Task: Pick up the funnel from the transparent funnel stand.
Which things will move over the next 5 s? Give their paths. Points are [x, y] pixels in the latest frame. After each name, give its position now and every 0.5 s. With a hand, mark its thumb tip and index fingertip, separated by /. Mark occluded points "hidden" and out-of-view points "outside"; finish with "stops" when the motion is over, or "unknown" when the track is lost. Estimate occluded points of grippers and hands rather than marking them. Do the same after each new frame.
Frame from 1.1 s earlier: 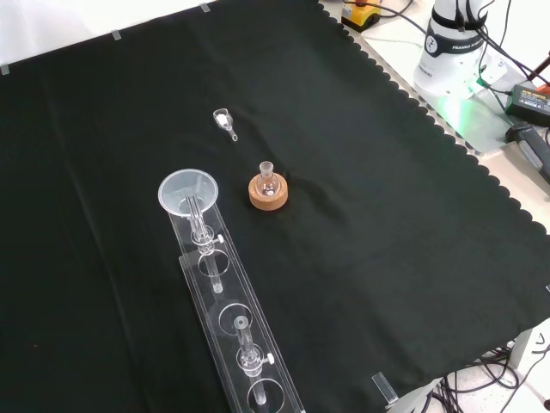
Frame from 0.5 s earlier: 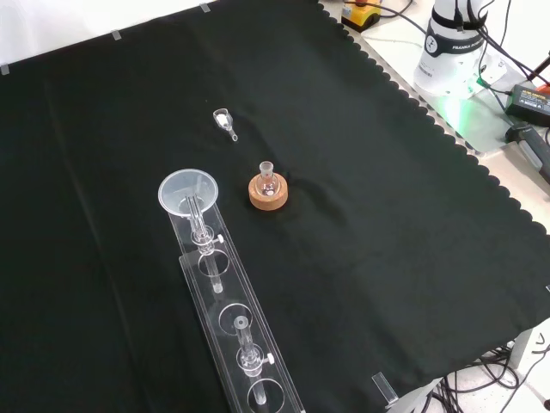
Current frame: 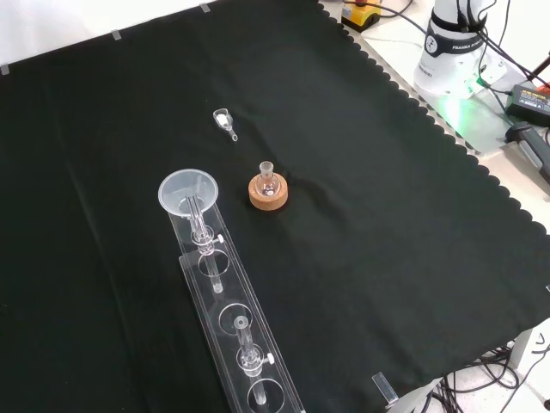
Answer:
translucent plastic funnel: [190, 198] [190, 198] [190, 198] [190, 198] [190, 198] [189, 198] [188, 199] [187, 200] [199, 196] [210, 193] [215, 164]
five-fingered robot hand: outside [265, 16]/[176, 0] [244, 77]/[142, 54] [227, 147]/[125, 130] [226, 204]/[130, 196] [227, 218]/[134, 210] [228, 221]/[137, 212] [229, 225]/[140, 213] [233, 224]/[154, 210] [237, 223]/[167, 206] [239, 196]/[171, 172]

